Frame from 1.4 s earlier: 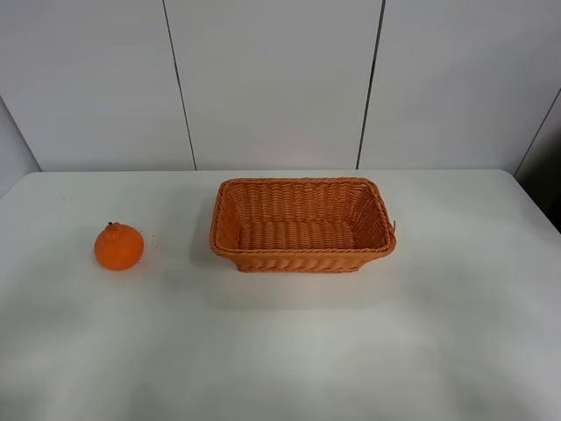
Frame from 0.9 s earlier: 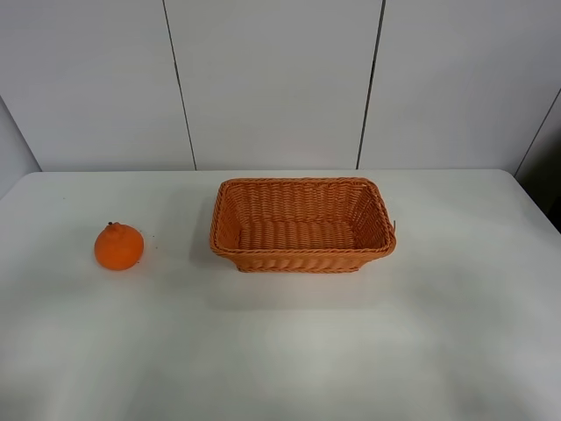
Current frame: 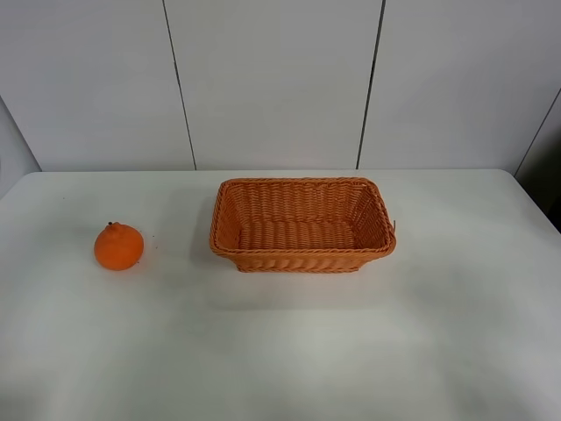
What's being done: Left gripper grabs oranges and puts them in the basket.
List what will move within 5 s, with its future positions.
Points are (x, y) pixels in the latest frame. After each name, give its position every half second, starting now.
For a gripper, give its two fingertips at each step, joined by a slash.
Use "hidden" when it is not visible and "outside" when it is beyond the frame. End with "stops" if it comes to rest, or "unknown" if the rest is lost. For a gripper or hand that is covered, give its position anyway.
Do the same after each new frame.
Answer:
orange: (119, 246) (119, 246) (119, 246) (119, 246) (120, 247) (121, 248) (118, 243) (106, 221) (135, 170) (199, 174) (245, 185)
black robot gripper: outside (45, 232)/(48, 217) (74, 239)/(77, 222) (103, 246)/(105, 228) (119, 250)/(121, 232) (129, 253)/(133, 234) (126, 248)/(134, 232) (114, 223)/(123, 206) (135, 177)/(146, 154) (201, 180)/(213, 161) (251, 189)/(262, 173)

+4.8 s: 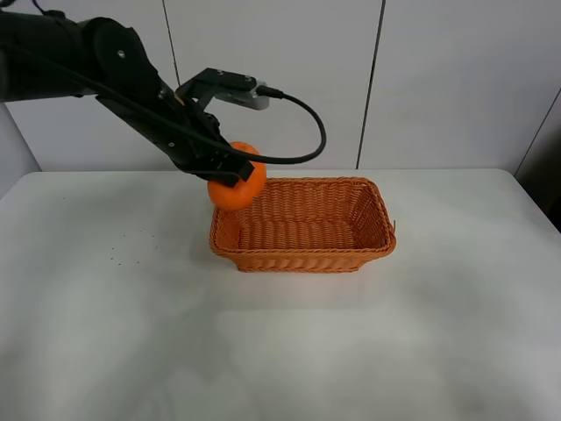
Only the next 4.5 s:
orange: (237, 177) (259, 196) (281, 216) (291, 218) (291, 219) (290, 221) (288, 223) (286, 225) (284, 227) (283, 229)
black robot gripper: (241, 182)/(252, 166) (266, 200)/(276, 185) (290, 218)/(299, 204) (300, 221)/(310, 208) (267, 208)/(277, 194) (224, 194)/(233, 176) (181, 179)/(190, 159) (137, 165)/(146, 141) (94, 150)/(103, 124) (63, 139)/(72, 111)

